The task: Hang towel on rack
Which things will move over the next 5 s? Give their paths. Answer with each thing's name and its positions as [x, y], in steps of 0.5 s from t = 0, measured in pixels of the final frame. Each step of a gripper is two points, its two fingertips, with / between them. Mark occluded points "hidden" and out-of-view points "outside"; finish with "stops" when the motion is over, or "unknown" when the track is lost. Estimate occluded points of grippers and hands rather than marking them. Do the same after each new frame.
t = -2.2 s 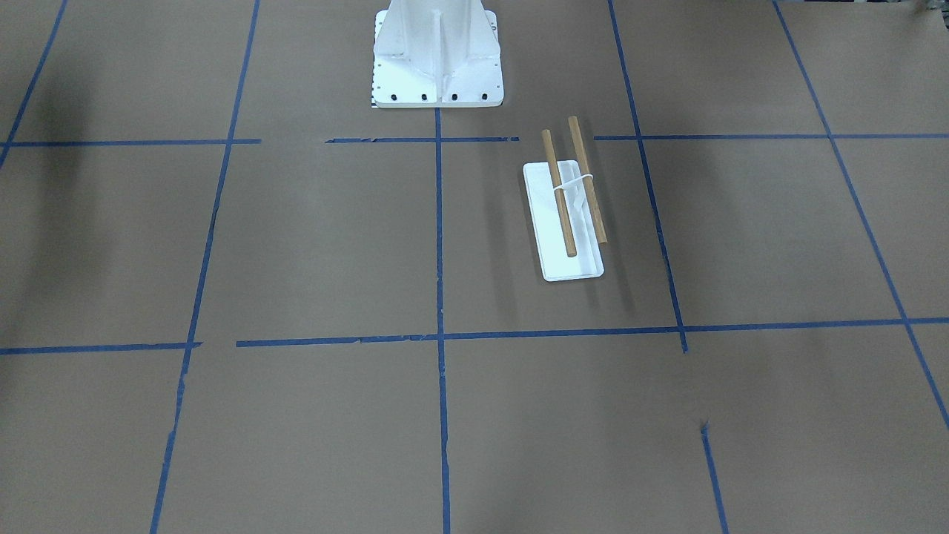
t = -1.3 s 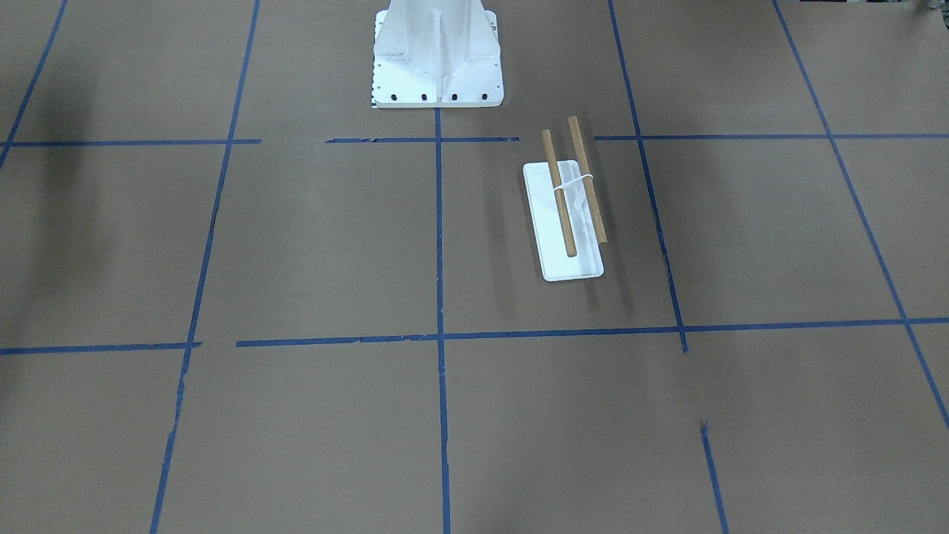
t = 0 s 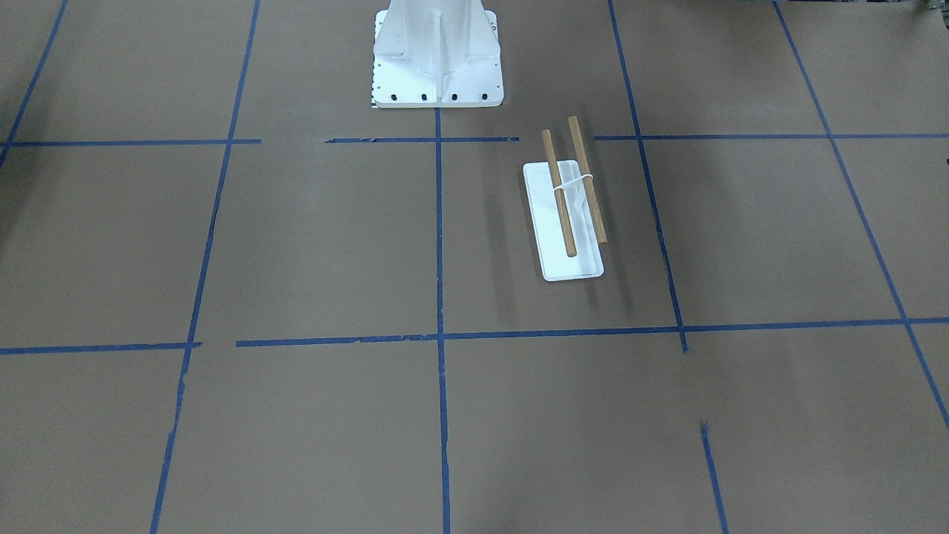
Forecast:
purple towel: hidden hidden hidden [2, 276] [69, 244] [194, 186] [304, 140] [362, 142] [392, 154] [402, 157] [411, 161]
robot's left gripper: outside outside outside/[948, 167] outside/[925, 157] outside/[911, 157] [876, 193]/[834, 171] [750, 209]/[708, 195] [602, 173]/[561, 171] [486, 167]/[454, 180] [465, 160]/[436, 174] [468, 160]/[442, 173]
robot's right gripper: outside outside outside outside outside [149, 134]/[147, 134] [296, 92]/[294, 92] [353, 93]/[352, 93] [396, 111]/[395, 111] [412, 113]/[410, 113] [413, 114]/[412, 114]

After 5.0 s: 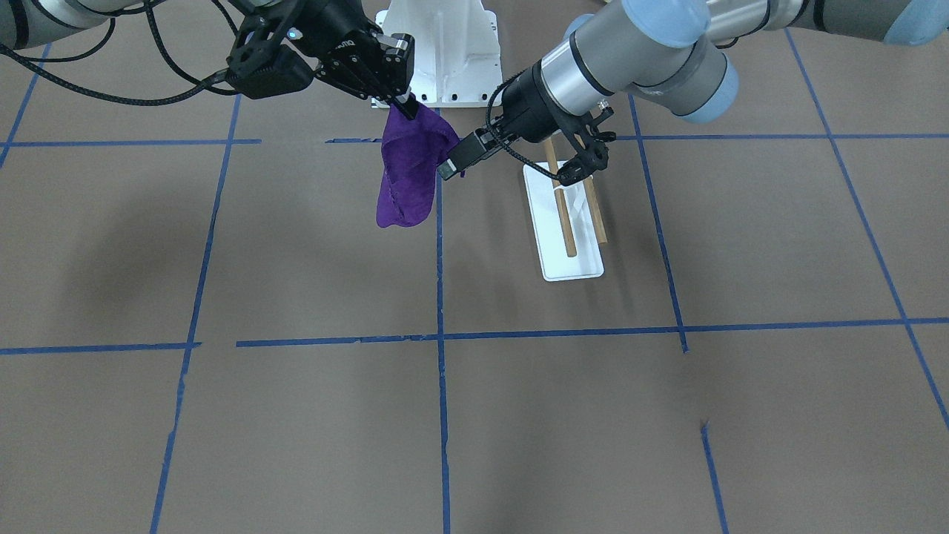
purple towel: [412, 162] [407, 164] [404, 167] [407, 170] [423, 181] [479, 215] [541, 212] [561, 211] stops
robot's left gripper: [468, 160]/[442, 173] [468, 161]/[445, 173] [462, 163]/[446, 171] [454, 165]/[454, 166] [459, 153]/[458, 154] [497, 150]/[496, 150] [613, 151]/[612, 151] [680, 151]/[680, 151] [694, 170]/[694, 170] [729, 187]/[715, 189] [799, 212]/[772, 210]
robot's right gripper: [413, 114]/[412, 115] [406, 119]/[405, 119] [405, 119]/[403, 120] [406, 118]/[405, 118] [409, 117]/[390, 119] [345, 112]/[297, 121] [266, 142]/[224, 143] [237, 144]/[198, 143] [220, 140]/[182, 139] [198, 154]/[159, 151] [98, 187]/[49, 184]

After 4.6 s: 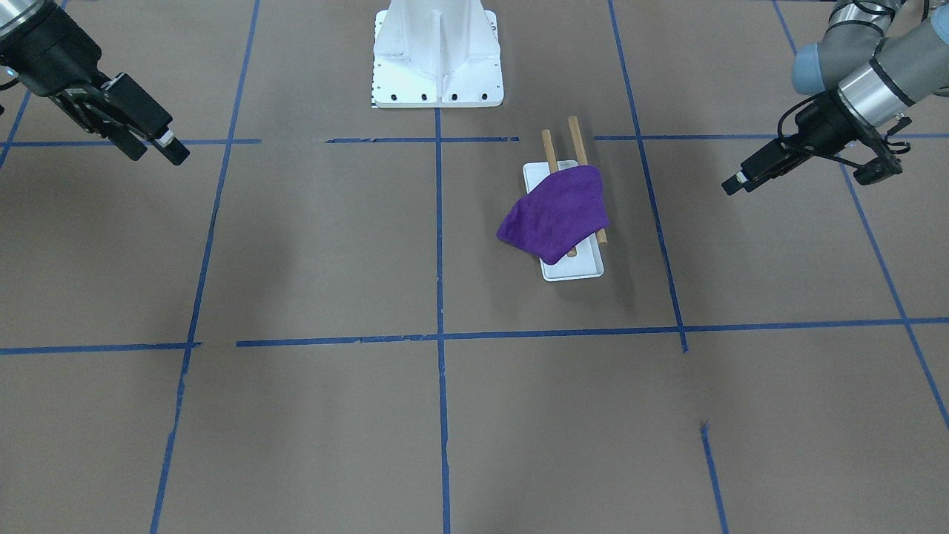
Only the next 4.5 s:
robot's left gripper: [742, 190]/[725, 192] [821, 221]/[790, 217] [940, 237]/[889, 225] outside outside outside outside outside outside outside
robot's right gripper: [183, 161]/[143, 157] [72, 190]/[20, 188] outside outside outside outside outside stops

